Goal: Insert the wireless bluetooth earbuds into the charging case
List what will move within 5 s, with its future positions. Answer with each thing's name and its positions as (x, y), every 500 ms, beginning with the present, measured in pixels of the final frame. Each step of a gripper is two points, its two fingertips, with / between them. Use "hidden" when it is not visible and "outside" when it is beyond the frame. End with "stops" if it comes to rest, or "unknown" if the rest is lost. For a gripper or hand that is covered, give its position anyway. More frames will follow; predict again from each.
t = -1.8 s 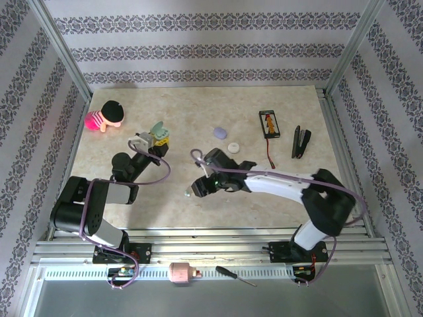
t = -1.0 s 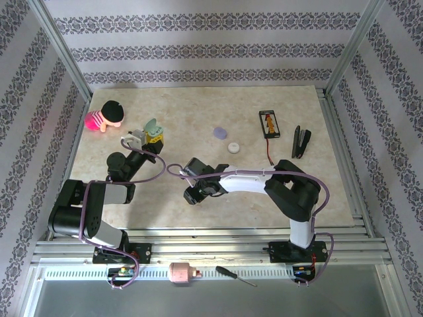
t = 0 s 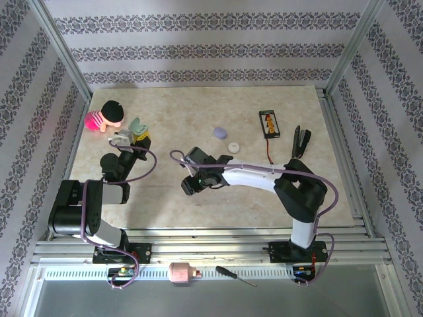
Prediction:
mint green charging case: (138, 128) (141, 130) (141, 130) (142, 131) (142, 131) (153, 134) (170, 143) (178, 149) stops
robot's left gripper: (139, 130)/(146, 132) (142, 132)/(149, 134) (143, 133)/(149, 135) (143, 133)/(150, 135) (144, 133)/(150, 135) (148, 135)/(154, 138) (175, 147)/(180, 152) (180, 150)/(184, 157) stops
robot's right gripper: (187, 188)/(195, 183) (190, 187)/(197, 184) (187, 187)/(192, 186) (190, 188)/(193, 188) (189, 189)/(192, 188) (196, 180)/(199, 179) (197, 149)/(201, 147) (188, 147)/(191, 145) (187, 149)/(189, 147) (185, 148)/(188, 147) (184, 153)/(188, 149)

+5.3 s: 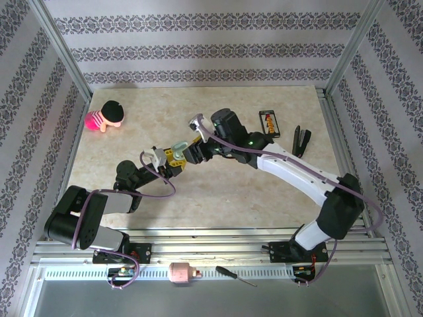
mint green charging case: (180, 151) (180, 152) (180, 153) (178, 147) (180, 146) (186, 149) (205, 154) (209, 157) (210, 160) (210, 163) (210, 164)
robot's left gripper: (181, 152)/(185, 159) (182, 154)/(186, 161) (181, 152)/(184, 159) (178, 144)/(183, 151) (181, 144)/(186, 150) (179, 141)/(189, 155) (182, 154)/(193, 176) (181, 159)/(192, 181) (162, 148)/(181, 165) (136, 152)/(158, 158) (130, 152)/(152, 155)
robot's right gripper: (184, 152)/(194, 143) (179, 139)/(191, 134) (180, 145)/(192, 141) (186, 138)/(193, 144) (182, 142)/(184, 147) (185, 146)/(187, 148) (207, 149)/(210, 151) (209, 159)/(214, 161) (216, 148)/(233, 151) (268, 138)/(292, 137) (271, 147)/(293, 146)

